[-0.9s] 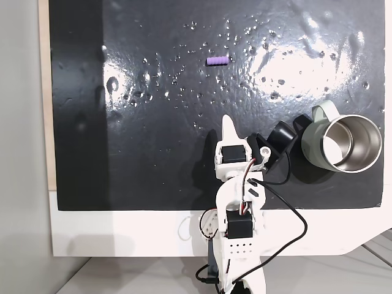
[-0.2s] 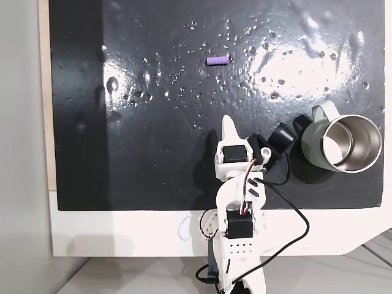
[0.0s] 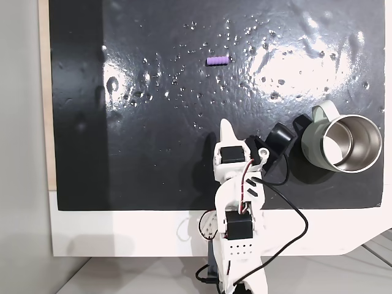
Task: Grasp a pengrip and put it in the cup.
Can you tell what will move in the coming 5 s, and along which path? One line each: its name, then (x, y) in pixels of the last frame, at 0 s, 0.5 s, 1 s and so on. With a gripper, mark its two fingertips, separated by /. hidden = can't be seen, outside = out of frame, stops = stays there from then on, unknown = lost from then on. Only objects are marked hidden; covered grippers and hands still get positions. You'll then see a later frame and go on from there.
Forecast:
purple pen grip: (217, 61) (217, 61) (217, 61) (217, 61) hidden hidden hidden (270, 57) (292, 77) (328, 111) (364, 145)
gripper: (234, 114)/(234, 114) (243, 81)/(243, 81) (240, 58)/(223, 57) (232, 56)/(217, 54) (223, 56)/(209, 54) (222, 62)/(213, 61) (223, 56)/(222, 55) (251, 29)/(250, 28) (323, 82)/(322, 82) (387, 149)/(386, 148) (390, 144)/(373, 137)

